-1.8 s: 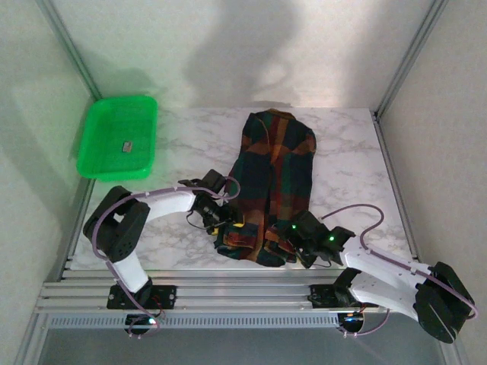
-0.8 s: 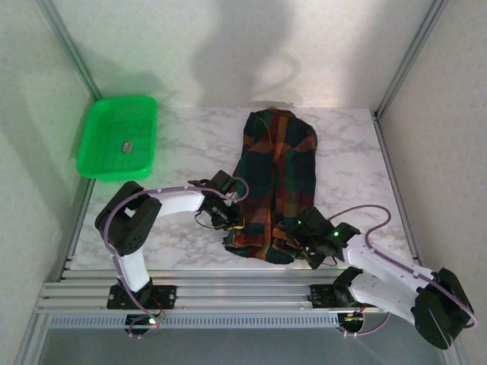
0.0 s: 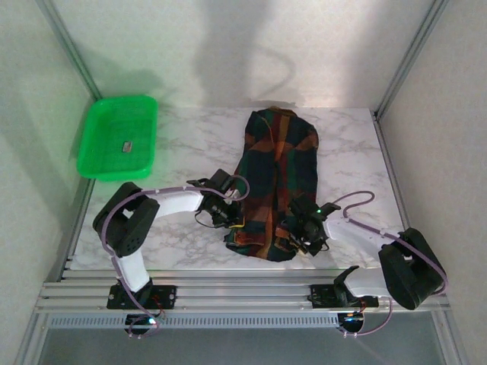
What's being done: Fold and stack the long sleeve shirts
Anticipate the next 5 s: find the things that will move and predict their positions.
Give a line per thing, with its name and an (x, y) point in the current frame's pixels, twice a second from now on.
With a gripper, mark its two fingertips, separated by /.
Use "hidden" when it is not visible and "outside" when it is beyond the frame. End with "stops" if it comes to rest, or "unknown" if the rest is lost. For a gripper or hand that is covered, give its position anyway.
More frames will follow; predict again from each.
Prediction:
plaid long sleeve shirt: (275, 184) (273, 179) (271, 174) (270, 160) (270, 155) (260, 178) (255, 196) stops
robot's left gripper: (242, 225)/(242, 225) (240, 223)/(240, 223) (246, 200)/(246, 200) (246, 184)/(246, 184) (241, 177)/(241, 177) (229, 217)/(229, 217) (214, 243)/(220, 239) (193, 202)/(213, 190) (200, 201)/(215, 192) (202, 244)/(220, 233) (216, 245)/(227, 237)
robot's right gripper: (299, 246)/(301, 248) (296, 234)/(296, 234) (292, 221)/(292, 221) (294, 194)/(294, 194) (297, 175)/(297, 176) (283, 215)/(283, 215) (275, 239)/(275, 239) (281, 218)/(299, 227) (246, 224)/(260, 228) (266, 217)/(287, 224) (282, 242)/(304, 250)

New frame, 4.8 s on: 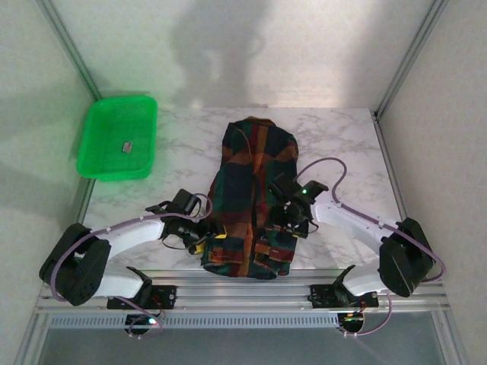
plaid long sleeve shirt: (254, 199) (254, 199) (257, 195) (258, 185) (258, 174) (259, 163) (258, 162) (257, 161) (257, 158) stops
robot's left gripper: (208, 247)/(224, 236) (219, 244)/(226, 239) (226, 236)/(227, 236) (230, 218)/(230, 217) (231, 186)/(231, 186) (229, 173)/(229, 173) (227, 173)/(227, 173) (227, 171)/(229, 167) (227, 155)/(236, 138) (228, 159)/(235, 141) (229, 160)/(235, 142)
robot's right gripper: (272, 227)/(293, 234) (280, 249)/(300, 261) (285, 252)/(288, 254) (279, 238)/(279, 238) (286, 204)/(286, 204) (292, 185)/(292, 185) (292, 179)/(292, 179) (293, 177)/(293, 177) (293, 135)/(302, 145) (256, 180)/(262, 182) (235, 184)/(239, 185)

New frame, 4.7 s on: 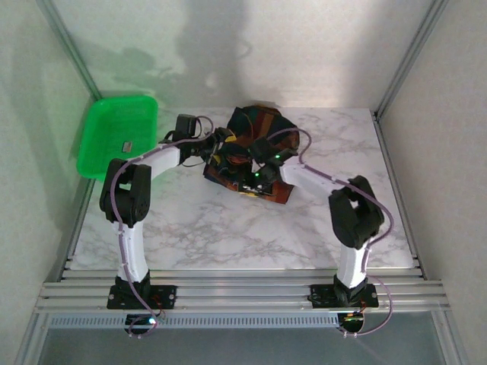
plaid long sleeve shirt: (256, 156) (256, 156) (256, 155) (256, 155) (256, 155) (250, 164) (244, 174) (238, 182) (238, 182) (238, 180) (233, 179)
robot's left gripper: (229, 158)/(235, 140) (229, 162)/(235, 144) (225, 160)/(232, 142) (211, 136)/(220, 117) (236, 142)/(239, 140) (233, 142)/(239, 137) (189, 153)/(209, 138) (190, 219)/(204, 202) (200, 211)/(209, 196) (204, 201)/(210, 190) (196, 189)/(196, 189)
robot's right gripper: (242, 191)/(247, 193) (235, 173)/(240, 175) (245, 137)/(251, 144) (264, 121)/(274, 130) (276, 161)/(281, 165) (269, 186)/(273, 188) (232, 213)/(237, 216) (232, 171)/(246, 180) (243, 184)/(258, 188) (249, 183)/(264, 188) (254, 182)/(268, 187)

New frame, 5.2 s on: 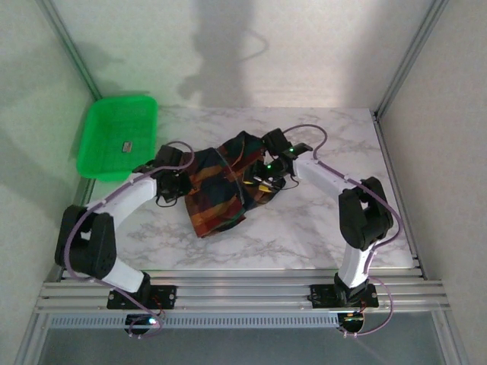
plaid long sleeve shirt: (228, 182) (210, 189) (209, 194) (212, 195) (219, 191) (221, 191) (223, 190) (225, 189) (228, 188) (232, 188) (237, 188)
robot's left gripper: (185, 190)/(185, 190) (171, 182)/(171, 182) (186, 165)/(186, 165) (198, 169)/(198, 169) (201, 171)/(201, 171) (201, 171)/(201, 171) (207, 171)/(207, 171) (210, 170)/(210, 170) (220, 170)/(220, 170) (237, 172)/(237, 172) (248, 173)/(248, 173)
robot's right gripper: (246, 182)/(259, 188) (213, 190)/(213, 190) (195, 205)/(195, 205) (210, 192)/(210, 193) (220, 188)/(220, 188) (216, 165)/(216, 165) (206, 164)/(206, 165) (252, 151)/(257, 156) (253, 200)/(258, 201) stops

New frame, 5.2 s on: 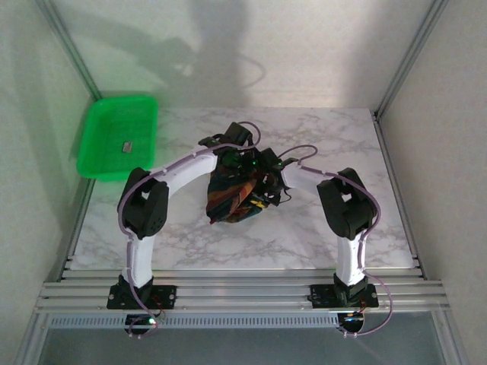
plaid long sleeve shirt: (238, 188) (244, 187) (249, 184) (251, 184) (252, 184) (248, 194) (247, 198) (247, 198) (239, 193) (226, 183) (201, 174)
robot's left gripper: (252, 171)/(252, 171) (257, 172)/(257, 172) (266, 174)/(283, 167) (230, 106)/(250, 96) (254, 149)/(266, 144) (198, 175)/(212, 167) (192, 175)/(214, 166) (207, 194)/(229, 193) (218, 196)/(220, 196) (200, 175)/(201, 175) (172, 160)/(173, 160)
robot's right gripper: (254, 202)/(257, 204) (268, 189)/(276, 194) (287, 198)/(295, 204) (251, 193)/(262, 200) (255, 203)/(260, 206) (275, 200)/(282, 200) (261, 174)/(279, 173) (257, 190)/(277, 193) (260, 191)/(281, 194) (268, 190)/(289, 194) (270, 192)/(291, 196)

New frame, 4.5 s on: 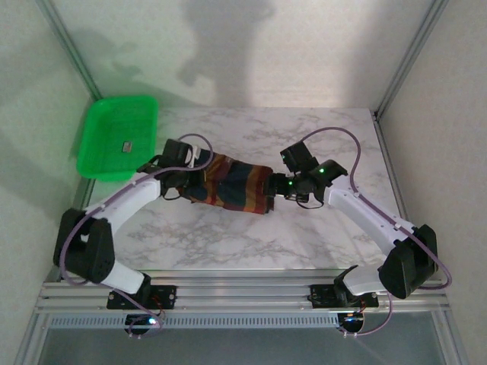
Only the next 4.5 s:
plaid long sleeve shirt: (226, 183) (201, 174) (177, 165) (174, 179) (230, 199) (259, 210) (259, 210) (259, 210) (262, 209) (267, 205)
robot's left gripper: (201, 176)/(201, 176) (172, 160)/(173, 160) (161, 142)/(162, 142) (174, 161)/(175, 162) (252, 197)/(252, 198) (287, 226)/(288, 232) (299, 199)/(319, 224) (194, 202)/(216, 194) (207, 218)/(221, 202) (231, 202)/(234, 200)
robot's right gripper: (268, 190)/(289, 194) (270, 192)/(291, 196) (275, 190)/(296, 194) (284, 194)/(305, 200) (324, 192)/(341, 207) (334, 189)/(351, 205) (337, 184)/(355, 200) (310, 225)/(326, 241) (300, 228)/(314, 245) (305, 227)/(309, 232)

